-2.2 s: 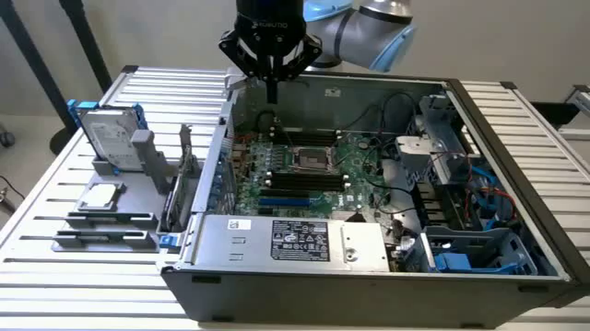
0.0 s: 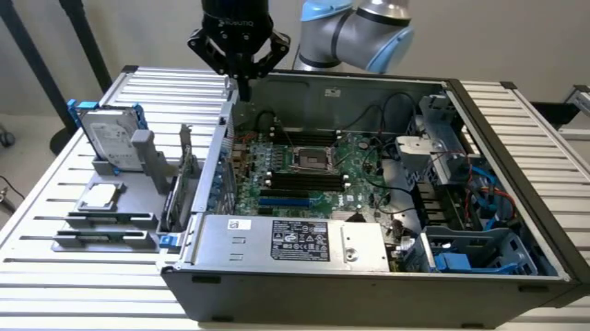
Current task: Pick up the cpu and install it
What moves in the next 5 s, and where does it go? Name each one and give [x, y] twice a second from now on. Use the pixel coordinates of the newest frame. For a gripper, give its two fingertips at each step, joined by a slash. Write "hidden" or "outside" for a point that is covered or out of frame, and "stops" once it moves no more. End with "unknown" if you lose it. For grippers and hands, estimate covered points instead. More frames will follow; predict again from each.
gripper: [246, 98]/[245, 98] [231, 97]/[230, 97] [216, 98]/[215, 98] [201, 100]/[201, 100] [186, 103]/[186, 103] [172, 106]/[171, 106] [157, 108]/[157, 108] [143, 110]/[143, 110] [129, 111]/[128, 111] [114, 111]/[113, 111] [99, 111]/[98, 111]

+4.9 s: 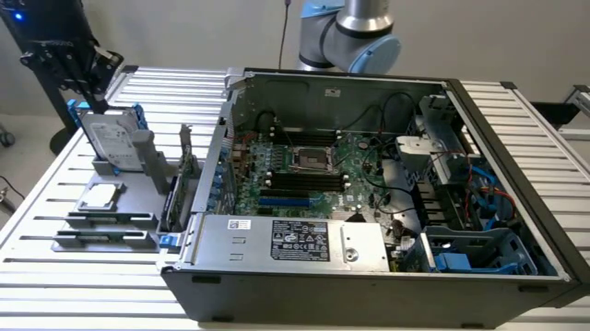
gripper: [102, 111]/[101, 111] [87, 112]/[87, 112] [73, 115]/[73, 115] [69, 116]/[68, 116] [69, 116]/[68, 116] [69, 116]/[68, 116] [69, 116]/[68, 116] [73, 116]/[64, 115] [79, 116]/[57, 114] [84, 118]/[53, 115] [86, 123]/[55, 121]

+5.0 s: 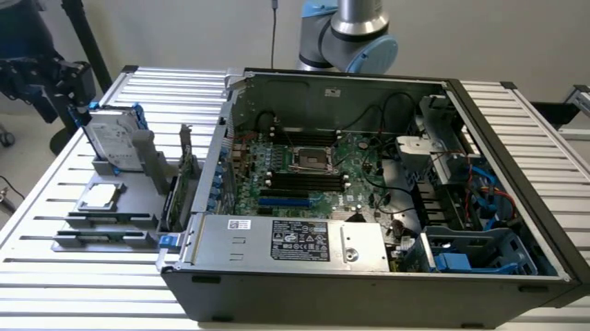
gripper: [86, 123]/[55, 121] [88, 128]/[56, 127] [89, 134]/[57, 133] [89, 141]/[57, 141] [92, 148]/[60, 147] [96, 154]/[64, 154] [99, 159]/[67, 159] [101, 164]/[69, 164] [103, 168]/[72, 168] [105, 172]/[75, 172] [107, 177]/[77, 176]

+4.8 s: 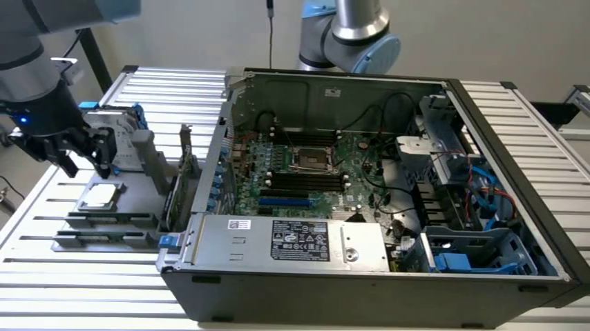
gripper: [106, 175]/[76, 174] [108, 179]/[78, 178] [110, 183]/[81, 182] [112, 186]/[83, 185] [113, 188]/[84, 186] [113, 190]/[85, 188] [114, 191]/[86, 189] stops

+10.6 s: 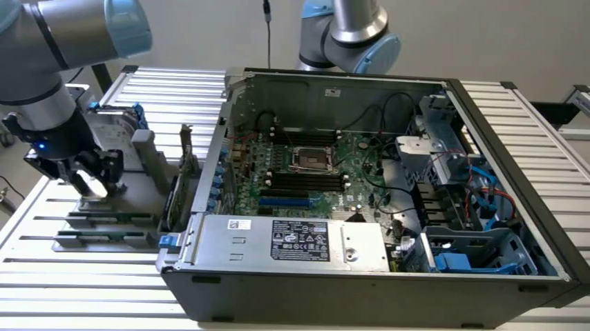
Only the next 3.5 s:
silver square CPU: [98, 189] [93, 182] [88, 174] [82, 165] [77, 155] [73, 146] [72, 135] [72, 124]
gripper: [113, 192]/[87, 191] [108, 185]/[81, 185] [103, 177]/[75, 176] [97, 168]/[69, 167] [93, 159]/[64, 158] [91, 149]/[60, 148] [90, 139]/[57, 138] [91, 128]/[57, 126]

